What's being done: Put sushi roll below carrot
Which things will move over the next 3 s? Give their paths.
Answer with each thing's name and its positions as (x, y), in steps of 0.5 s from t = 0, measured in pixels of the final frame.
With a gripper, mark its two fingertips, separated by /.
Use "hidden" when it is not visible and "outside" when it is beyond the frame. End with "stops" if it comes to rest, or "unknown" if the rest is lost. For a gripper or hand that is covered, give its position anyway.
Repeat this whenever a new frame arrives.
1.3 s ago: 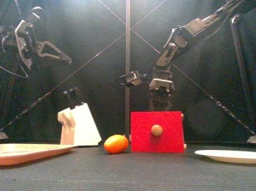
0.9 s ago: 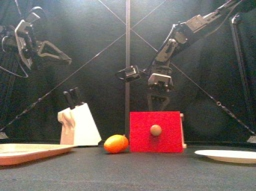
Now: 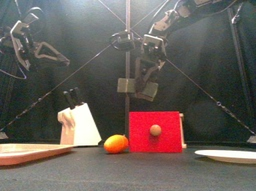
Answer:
green toy sushi roll: (138, 89) (111, 87) (101, 91) (109, 113) (123, 130) (126, 132) (121, 140)
left gripper: (69, 61)/(68, 65) (60, 64)/(58, 68) (57, 66)/(55, 70) (56, 68)/(55, 72) (56, 70)/(54, 73) stops
right gripper: (138, 92)/(141, 92) (109, 89)/(116, 90) (98, 93)/(107, 95) (110, 121)/(115, 121) (127, 141)/(128, 139) (130, 143)/(131, 140) (128, 146)/(129, 143)

